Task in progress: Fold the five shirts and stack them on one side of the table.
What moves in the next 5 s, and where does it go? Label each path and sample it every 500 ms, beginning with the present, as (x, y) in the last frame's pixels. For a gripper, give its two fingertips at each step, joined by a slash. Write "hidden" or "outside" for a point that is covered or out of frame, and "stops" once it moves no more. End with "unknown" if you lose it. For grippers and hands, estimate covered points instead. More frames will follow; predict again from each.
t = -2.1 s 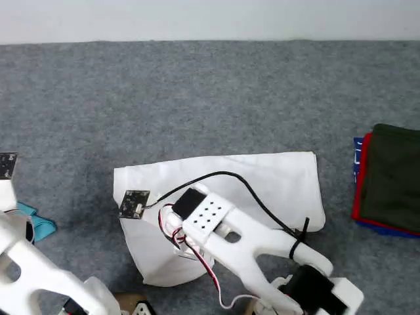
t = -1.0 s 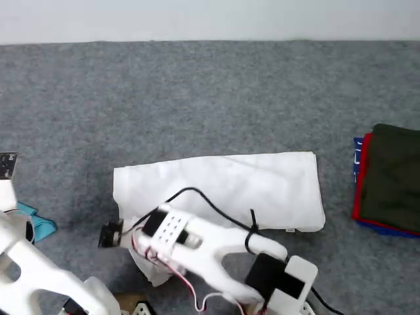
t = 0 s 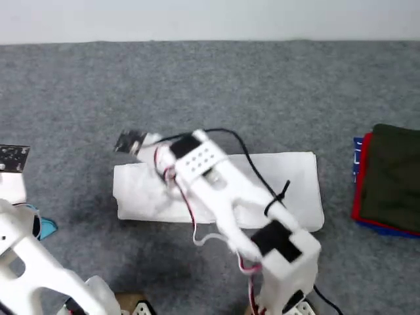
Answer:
left gripper: (24, 213)/(30, 213) (24, 213)/(30, 213) (24, 213)/(30, 213) (24, 213)/(30, 213) (24, 213)/(30, 213) (24, 213)/(30, 213) (22, 214)/(29, 214) (15, 216)/(22, 216) (14, 218)/(20, 218) (22, 225)/(29, 225) (28, 230)/(34, 230)
right gripper: (178, 190)/(182, 186) (174, 182)/(178, 177) (187, 176)/(192, 169) (160, 180)/(169, 168) (175, 167)/(184, 158) (178, 169)/(188, 160) (184, 173)/(194, 164) (201, 185)/(210, 176) (213, 188)/(222, 180) (238, 185)/(248, 179) (285, 191)/(301, 186)

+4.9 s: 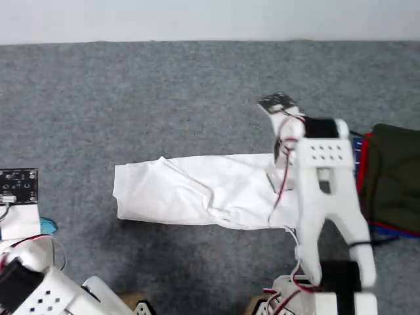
white shirt: (220, 190) (220, 190) (220, 190) (220, 190) (220, 190) (219, 191) (227, 188) (207, 189) (187, 191) (174, 188) (174, 189)
left gripper: (28, 230)/(34, 230) (28, 230)/(34, 230) (28, 230)/(34, 230) (29, 230)/(36, 230) (38, 226)/(45, 226) (66, 211)/(72, 211) (72, 202)/(79, 202) (66, 200)/(72, 199) (59, 202)/(65, 200) stops
right gripper: (283, 190)/(298, 185) (293, 196)/(314, 191) (291, 195)/(312, 193) (294, 195)/(314, 195) (299, 196)/(313, 196) (303, 198)/(310, 198) (309, 175)/(315, 174) (259, 162)/(265, 160) (200, 166)/(205, 163) (152, 173)/(157, 169) (135, 182)/(143, 172)

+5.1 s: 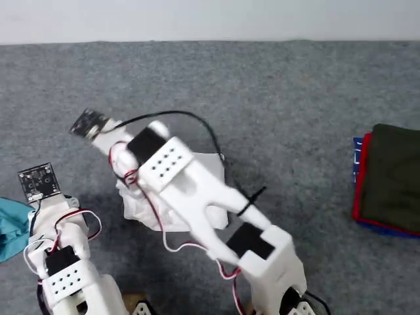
white shirt: (175, 190) (174, 191) (174, 191) (173, 191) (172, 193) (172, 193) (172, 193) (181, 191) (203, 186) (225, 181) (231, 169)
left gripper: (60, 201)/(67, 198) (60, 201)/(67, 198) (49, 207)/(55, 203) (44, 208)/(51, 204) (38, 210)/(45, 206) (38, 210)/(45, 206) (38, 210)/(45, 206) (46, 205)/(52, 202) (65, 193)/(71, 191) (84, 181)/(91, 180) (91, 178)/(98, 177)
right gripper: (135, 184)/(144, 173) (188, 180)/(197, 171) (127, 201)/(133, 190) (133, 199)/(139, 191) (130, 207)/(136, 199) (148, 191)/(154, 185) (178, 201)/(184, 197) (195, 207)/(202, 204) (225, 197)/(232, 194) (255, 186)/(262, 183) (265, 163)/(270, 157)

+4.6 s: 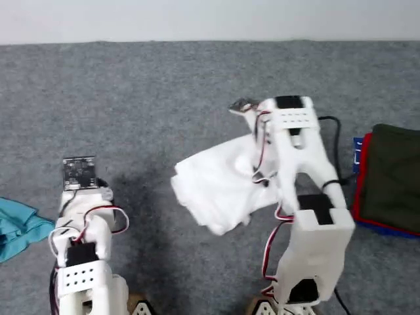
white shirt: (230, 180) (231, 167) (231, 164) (231, 164) (231, 164) (230, 164) (247, 156) (299, 136) (348, 132) (373, 150) (398, 167)
right gripper: (261, 184)/(268, 181) (266, 158)/(270, 150) (253, 152)/(263, 147) (241, 169)/(259, 166) (230, 169)/(253, 169) (227, 168)/(243, 168) (247, 154)/(255, 153) (300, 131)/(307, 130) (353, 135)/(360, 134) (383, 161)/(389, 162) (412, 187)/(418, 190)

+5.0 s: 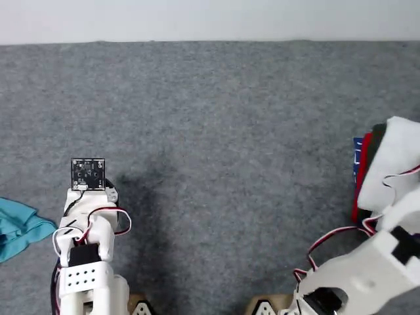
white shirt: (398, 167) (401, 169) (404, 172) (403, 173) (402, 174) stops
left gripper: (94, 177)/(100, 177) (94, 177)/(100, 177) (94, 177)/(100, 177) (89, 169)/(96, 169) (83, 159)/(89, 159) (77, 150)/(83, 150) (65, 138)/(72, 138) (53, 126)/(59, 126) (45, 119)/(51, 119) (42, 116)/(48, 116) (32, 130)/(40, 130)
right gripper: (412, 187)/(418, 190) (406, 183)/(416, 185) (399, 178)/(414, 181) (376, 189)/(390, 192) (350, 204)/(361, 207) (323, 219)/(332, 221) (311, 225)/(319, 228) (304, 229)/(311, 233) (299, 231)/(305, 236) stops

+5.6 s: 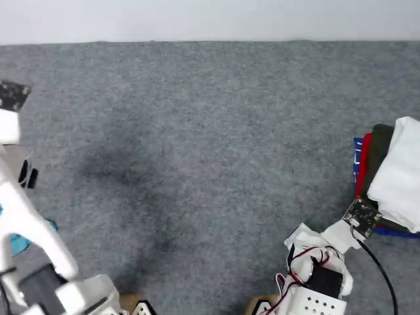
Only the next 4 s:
teal shirt: (17, 228) (17, 228) (17, 228) (16, 226) (20, 214) (78, 173) (144, 144) (131, 161) (117, 179)
left gripper: (18, 184)/(32, 187) (22, 211)/(50, 217) (31, 226)/(54, 231) (38, 220)/(51, 223) (52, 185)/(58, 185) (108, 107)/(115, 107) (145, 66)/(152, 66) (87, 105)/(93, 105) (29, 145)/(35, 145)

